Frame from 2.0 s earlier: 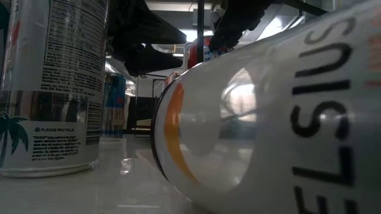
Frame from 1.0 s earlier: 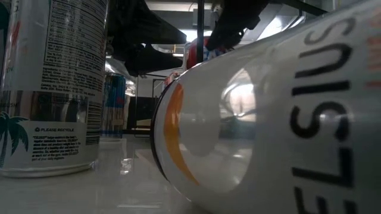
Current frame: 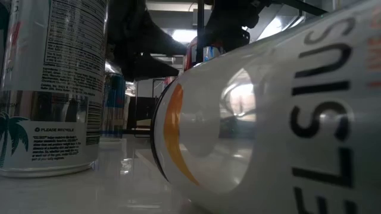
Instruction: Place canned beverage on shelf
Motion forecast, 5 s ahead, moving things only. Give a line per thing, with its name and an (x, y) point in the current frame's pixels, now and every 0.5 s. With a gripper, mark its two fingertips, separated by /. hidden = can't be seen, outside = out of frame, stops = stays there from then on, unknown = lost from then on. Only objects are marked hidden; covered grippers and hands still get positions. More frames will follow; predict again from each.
red Fanta can: (206, 74) (206, 73) (207, 73) (207, 73) (208, 71) (210, 64) (212, 58) (198, 31) (171, 9) (156, 23) (147, 50)
robot's left gripper: (179, 73)/(187, 53) (186, 91)/(196, 75) (207, 90)/(223, 77) (208, 89)/(221, 79) (208, 89)/(221, 79) (210, 88)/(221, 80) (216, 78)/(224, 67) (209, 40)/(214, 22) (176, 5)/outside (162, 45)/(163, 36) (151, 63)/(152, 56)
robot's right gripper: (203, 43)/(209, 60) (203, 43)/(209, 60) (202, 43)/(208, 60) (203, 43)/(208, 60) (203, 42)/(208, 60) (202, 39)/(209, 62) (210, 16)/(205, 45) outside/(215, 8) outside outside outside

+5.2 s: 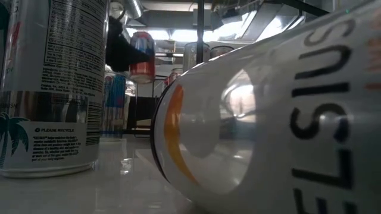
red Fanta can: (142, 58) (133, 72) (132, 71) (132, 66) (133, 62) (136, 63) (146, 75) (148, 81) (149, 80) (145, 90) (147, 85)
slim blue and silver can: (111, 106) (111, 106) (109, 106) (106, 105) (103, 105) (103, 105) (103, 105) (103, 105) (99, 105) hidden hidden
robot's left gripper: (148, 66)/(149, 59) (139, 82)/(139, 75) (138, 79)/(138, 70) (140, 76)/(138, 63) (140, 68)/(141, 57) (142, 68)/(143, 59) (152, 86)/(154, 79) (153, 90)/(156, 84) (154, 90)/(156, 84) (152, 96)/(153, 89) (152, 91)/(156, 87)

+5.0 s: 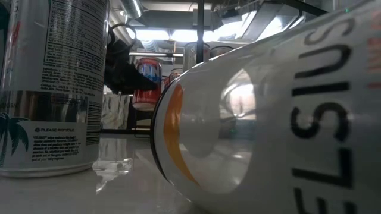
red Fanta can: (147, 85) (148, 89) (149, 94) stops
robot's left gripper: (152, 91)/(156, 87) (152, 97)/(156, 94) (153, 103)/(158, 102) (152, 104)/(158, 103) (152, 104)/(158, 103) (152, 102)/(159, 100) (153, 92)/(159, 88) (154, 84)/(160, 79) (156, 71)/(162, 63) (153, 55)/(160, 45) (147, 30)/(150, 13)

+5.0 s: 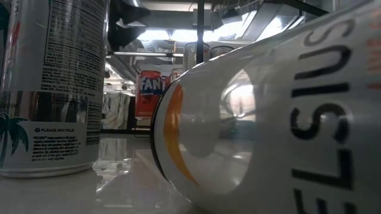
robot's left gripper: (147, 30)/(150, 13) (162, 17)/outside (159, 40)/(168, 27) (150, 69)/(161, 59) (149, 77)/(161, 69) (146, 80)/(158, 72) (142, 83)/(153, 77) (140, 82)/(152, 79) (142, 82)/(154, 77) (143, 83)/(158, 77) (145, 90)/(160, 85)

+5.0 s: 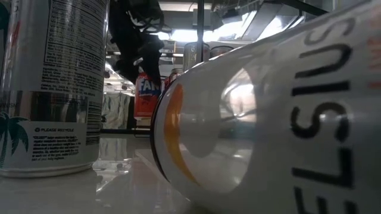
robot's left gripper: (145, 90)/(160, 85) (148, 89)/(158, 86) (150, 89)/(158, 86) (150, 89)/(158, 85) (148, 90)/(158, 86) (151, 87)/(162, 82) (151, 69)/(161, 60) (154, 54)/(161, 34) (150, 71)/(156, 56) (152, 80)/(156, 76) (152, 82)/(155, 80)

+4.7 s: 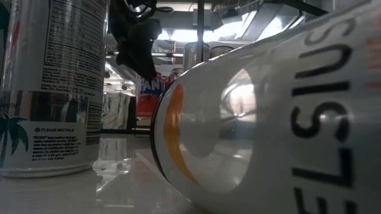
robot's left gripper: (152, 80)/(155, 78) (151, 82)/(155, 81) (153, 81)/(156, 79) (159, 50)/(161, 45) (168, 8)/outside outside stops
robot's right gripper: outside outside outside outside outside outside/(299, 3) (295, 39)/(308, 44) (295, 72)/(307, 76) (297, 76)/(309, 79) (303, 95)/(315, 97) (299, 101)/(311, 103)

